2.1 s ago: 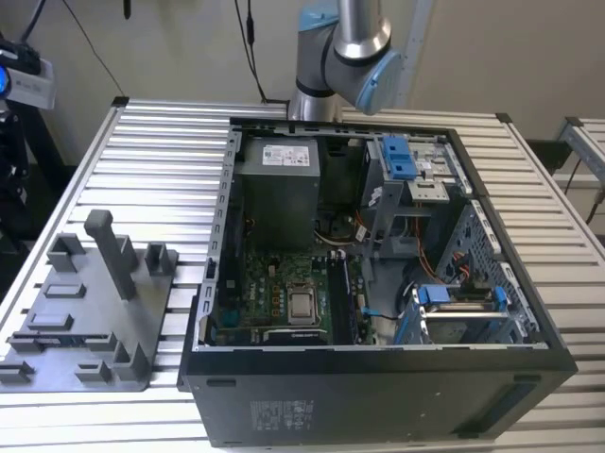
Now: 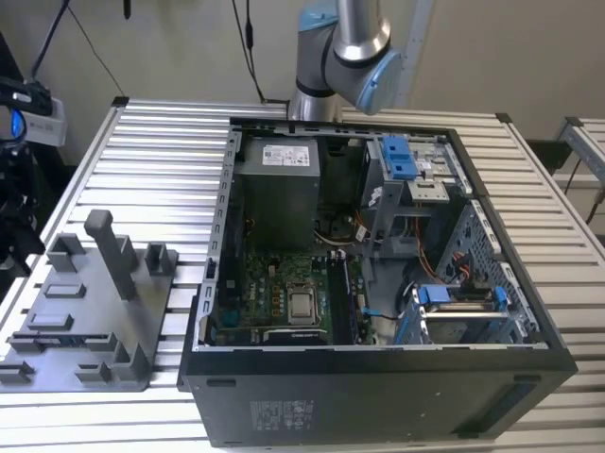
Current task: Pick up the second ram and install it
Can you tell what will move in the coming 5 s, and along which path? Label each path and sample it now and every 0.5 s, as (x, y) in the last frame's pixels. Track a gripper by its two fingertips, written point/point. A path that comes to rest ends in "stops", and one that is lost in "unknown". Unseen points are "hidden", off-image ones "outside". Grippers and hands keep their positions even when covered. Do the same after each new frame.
black two-finger gripper: (41, 251)/(26, 274) (43, 257)/(28, 280) (45, 264)/(30, 287) (47, 270)/(33, 294) (49, 277)/(35, 300) (52, 283)/(38, 307) (54, 290)/(41, 314) (57, 297)/(45, 320) (60, 303)/(48, 327) (62, 308)/(51, 331) (64, 311)/(53, 334)

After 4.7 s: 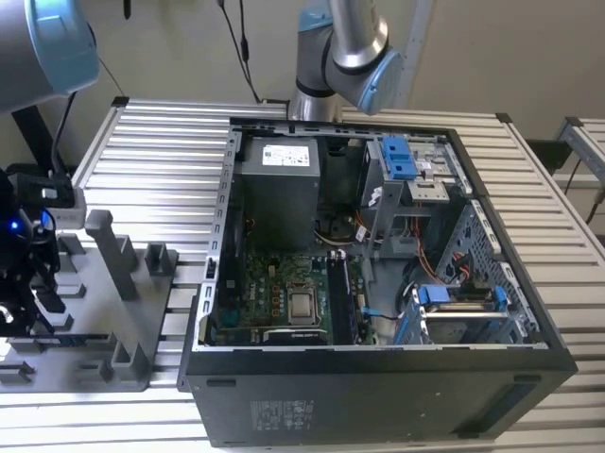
black two-finger gripper: (63, 310)/(52, 332) (65, 312)/(53, 335) (66, 316)/(54, 339) (67, 321)/(56, 343) (69, 325)/(58, 346) (70, 327)/(59, 349) (70, 330)/(61, 349) (69, 332)/(62, 346) stops

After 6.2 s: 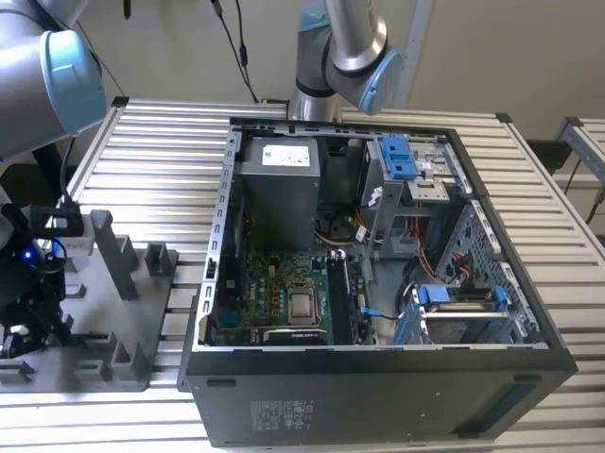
RAM stick: (61, 340) (61, 340) (61, 338) (58, 335) (56, 331) (54, 327) (52, 324) (50, 321) (48, 319) (46, 317) (44, 314)
black two-finger gripper: (66, 337)/(63, 341) (66, 337)/(63, 341) (65, 335)/(62, 339) (63, 332)/(60, 336) (61, 328)/(58, 332) (58, 325)/(55, 329) (56, 321)/(53, 326) (54, 318)/(51, 323) (52, 316)/(49, 320) (50, 313)/(47, 318) (48, 310)/(45, 315)

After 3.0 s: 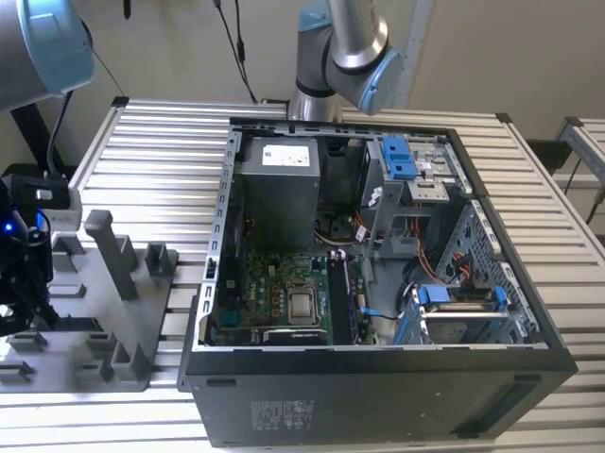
RAM stick: (52, 324) (50, 321) (48, 319) (46, 317) (44, 314) (42, 310) (39, 306) (36, 302) (34, 299) (31, 295) (25, 287)
black two-finger gripper: (56, 321)/(53, 326) (54, 318)/(51, 323) (52, 316)/(49, 320) (50, 313)/(47, 318) (48, 310)/(45, 315) (45, 307)/(42, 311) (42, 303)/(39, 308) (39, 299)/(36, 304) (37, 296)/(34, 300) (35, 292)/(32, 296) (29, 284)/(26, 289)

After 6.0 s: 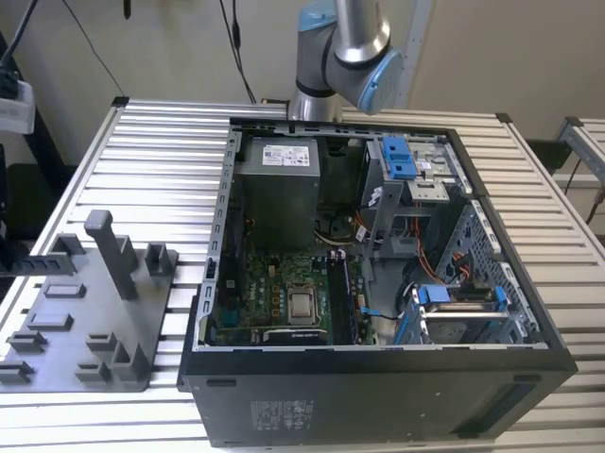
RAM stick: (13, 265) (3, 252) (1, 240) (0, 230) (0, 222) (0, 216) (0, 210) (0, 204) stops
black two-finger gripper: (12, 263)/(9, 268) (3, 252)/(0, 257) outside outside outside outside outside outside outside outside outside

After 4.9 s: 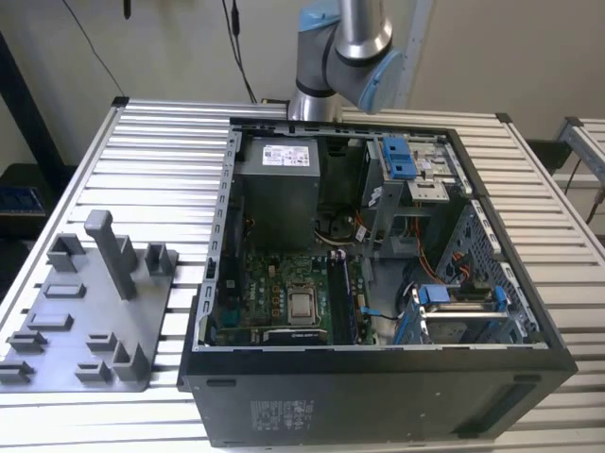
RAM stick: (0, 199) (2, 200) (9, 200) (25, 200) (41, 200) (61, 200) (81, 200) (101, 200) (122, 200) (145, 200) (164, 200)
black two-finger gripper: outside outside outside outside (38, 197)/(34, 203) (58, 197)/(55, 203) (79, 197)/(75, 203) (98, 197)/(95, 203) (118, 197)/(115, 203) (142, 197)/(139, 203) (162, 197)/(160, 203)

